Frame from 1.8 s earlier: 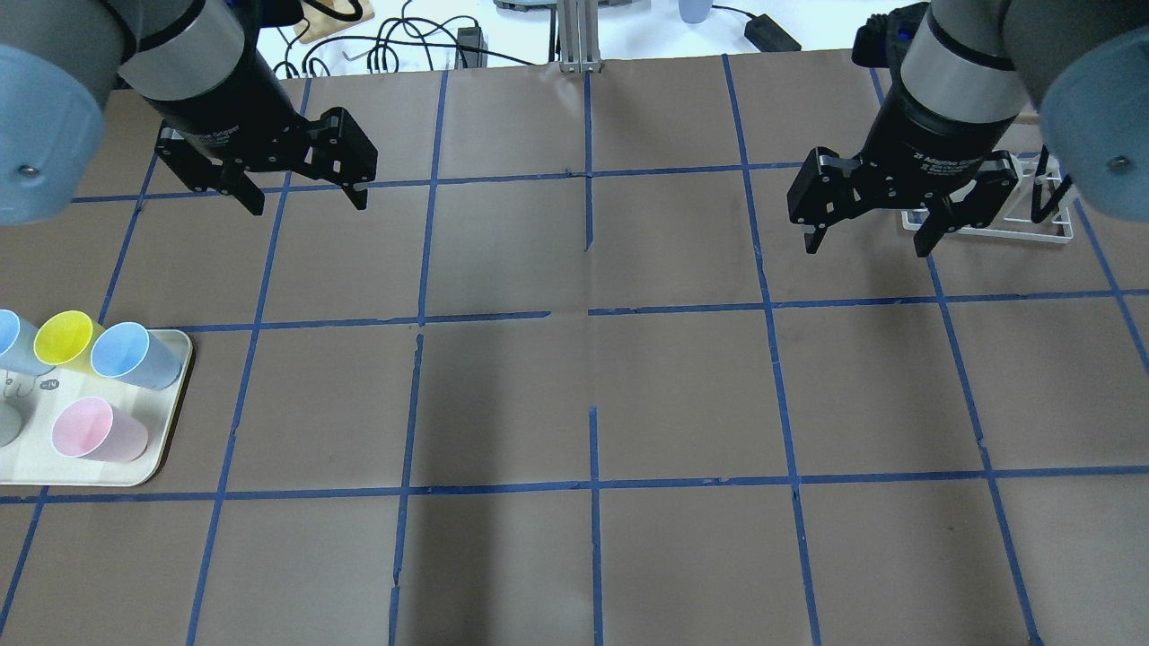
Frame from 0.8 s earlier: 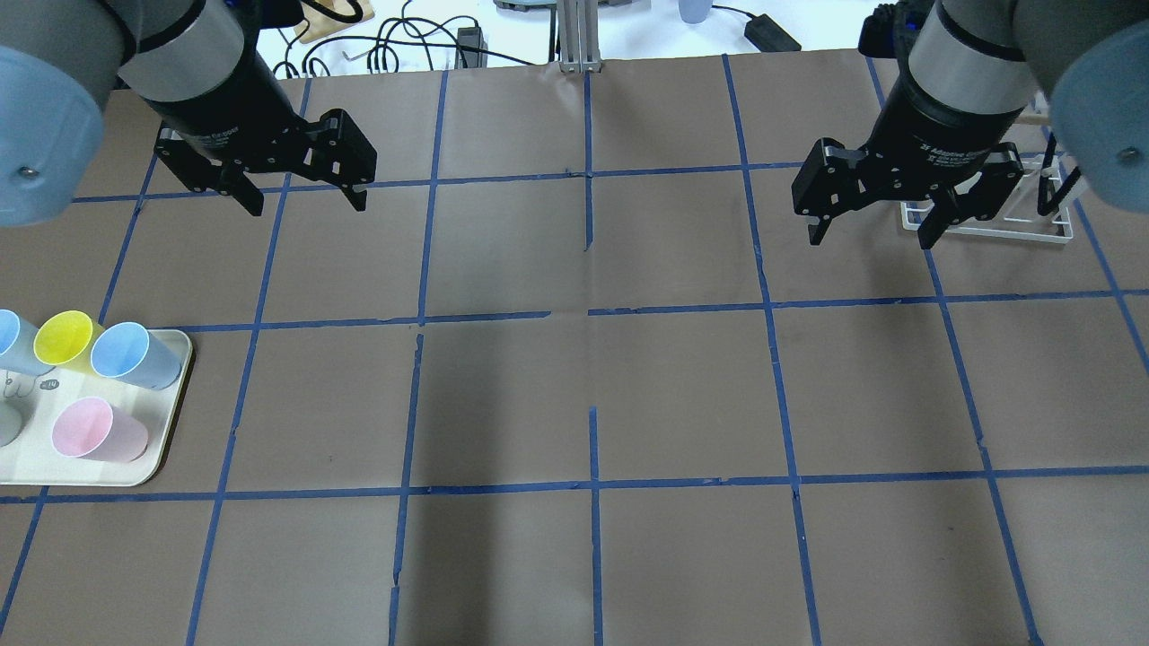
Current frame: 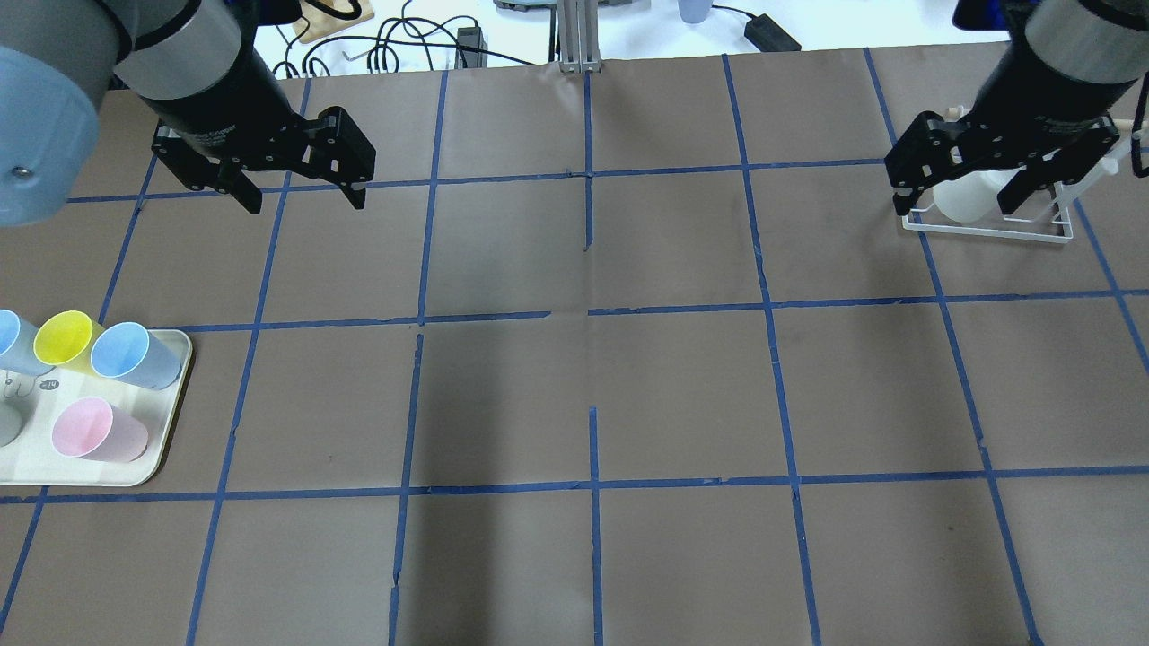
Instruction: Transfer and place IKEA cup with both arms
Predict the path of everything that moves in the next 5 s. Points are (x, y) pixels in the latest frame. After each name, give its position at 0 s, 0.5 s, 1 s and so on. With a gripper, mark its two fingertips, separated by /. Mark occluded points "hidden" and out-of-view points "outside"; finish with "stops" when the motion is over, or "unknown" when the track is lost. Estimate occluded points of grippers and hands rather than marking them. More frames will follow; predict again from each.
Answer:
robot's right gripper: (904, 207)/(999, 206) (979, 184)/(1060, 167) (990, 174)/(1058, 149) (972, 186)/(1035, 162) (960, 194)/(1020, 172) (954, 198)/(1013, 176) (952, 194)/(1007, 174) (951, 193)/(1002, 174) (954, 194)/(1003, 176) (959, 194)/(1000, 178) (967, 183)/(1009, 167)

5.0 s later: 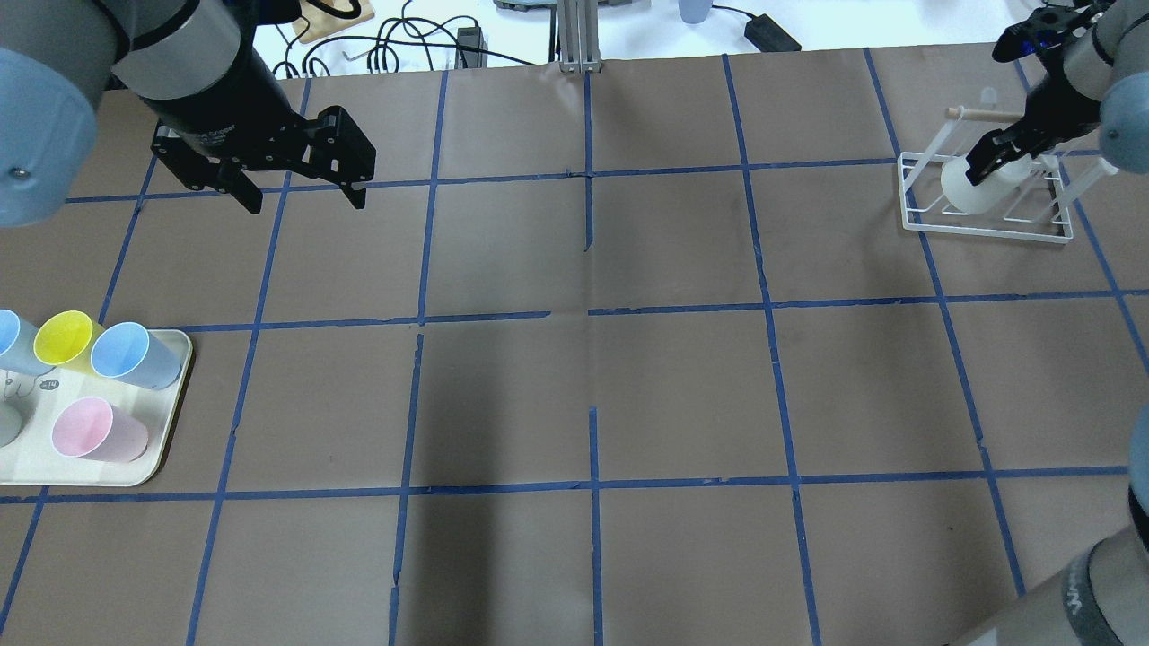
white cup: (984, 179) (1013, 165) (988, 162) (933, 161) (824, 149) (768, 134) (725, 152) (681, 174) (656, 191) (640, 203) (623, 213)
robot's left gripper: (244, 197)/(341, 191) (250, 201)/(339, 181) (293, 208)/(357, 160) (390, 200)/(422, 124) (464, 174)/(468, 85) (492, 178)/(489, 92) (528, 179)/(528, 98) (576, 200)/(584, 128) (600, 206)/(611, 136) (603, 193)/(615, 125) (616, 181)/(624, 143)
robot's right gripper: (967, 182)/(1009, 166) (996, 167)/(1041, 150) (1024, 158)/(1073, 137) (919, 163)/(957, 153) (818, 131)/(839, 151) (779, 105)/(783, 145) (736, 127)/(736, 173) (688, 147)/(689, 194) (663, 166)/(666, 212) (645, 177)/(650, 224) (630, 184)/(636, 231)

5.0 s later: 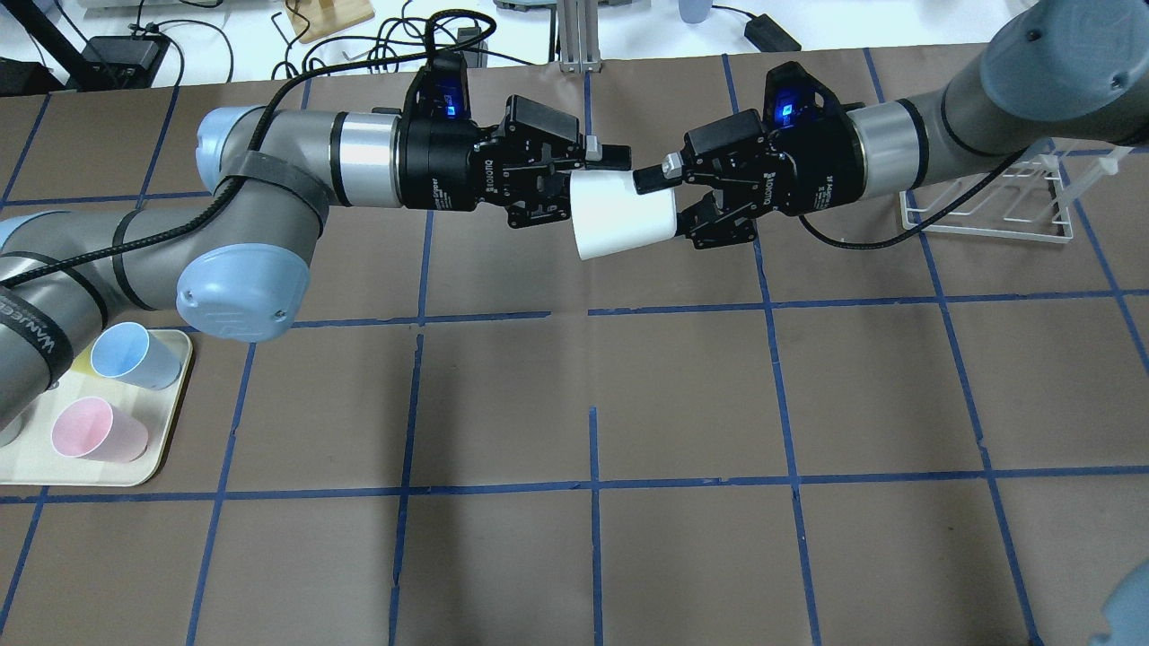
white cup: (623, 214) (624, 207) (625, 201) (625, 193) (599, 194) (519, 216) (427, 242) (316, 276) (192, 315) (79, 350) hidden
robot's left gripper: (616, 181)/(624, 144) (619, 171)/(623, 152) (618, 164)/(620, 154) (618, 154)/(619, 151) (600, 159)/(601, 156) (549, 136)/(551, 134) (464, 195)/(466, 193) (321, 266)/(324, 265) (183, 324)/(185, 324) (68, 370)/(70, 371) outside
robot's right gripper: (630, 184)/(636, 231) (630, 179)/(637, 230) (638, 165)/(648, 238) (655, 145)/(667, 223) (781, 138)/(793, 216) (857, 134)/(892, 208) (856, 156)/(932, 209) (822, 189)/(923, 210) (789, 227)/(890, 241) (791, 260)/(893, 271) (799, 264)/(902, 266)

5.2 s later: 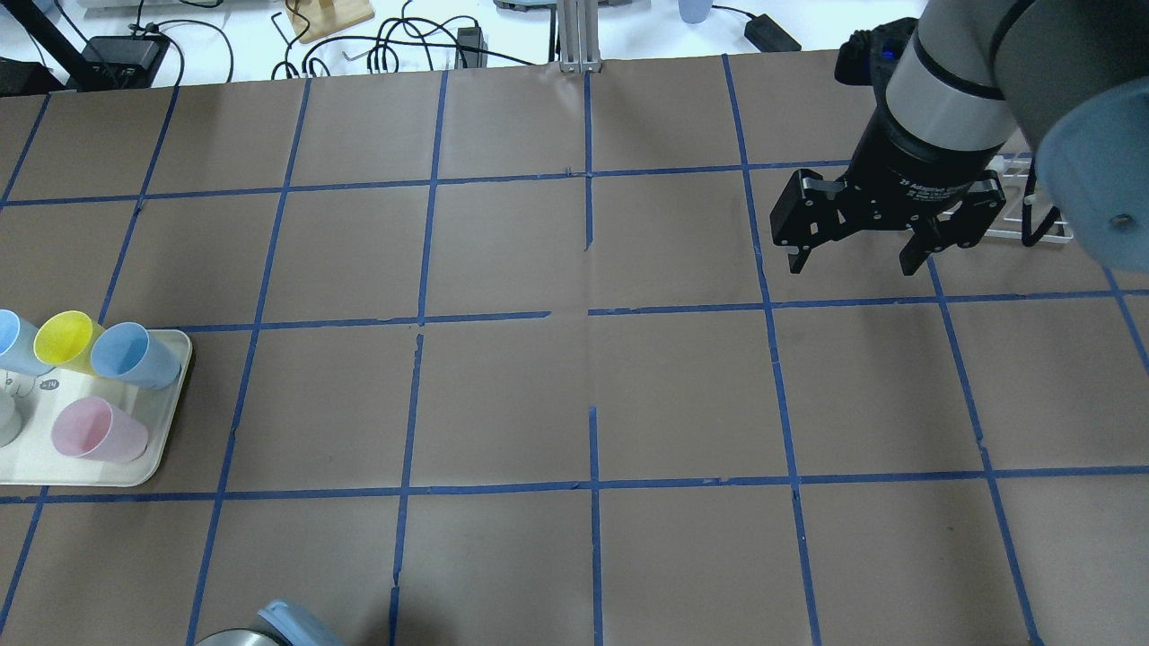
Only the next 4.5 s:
robot's left gripper: outside outside outside outside outside outside outside (13, 336)/(55, 377) (123, 273)/(187, 312) (223, 251)/(309, 275)
robot's right gripper: (797, 266)/(900, 269) (795, 291)/(897, 294) (799, 287)/(902, 290) (801, 286)/(904, 289) (807, 282)/(910, 287) (804, 281)/(905, 290) (819, 282)/(923, 288) stops

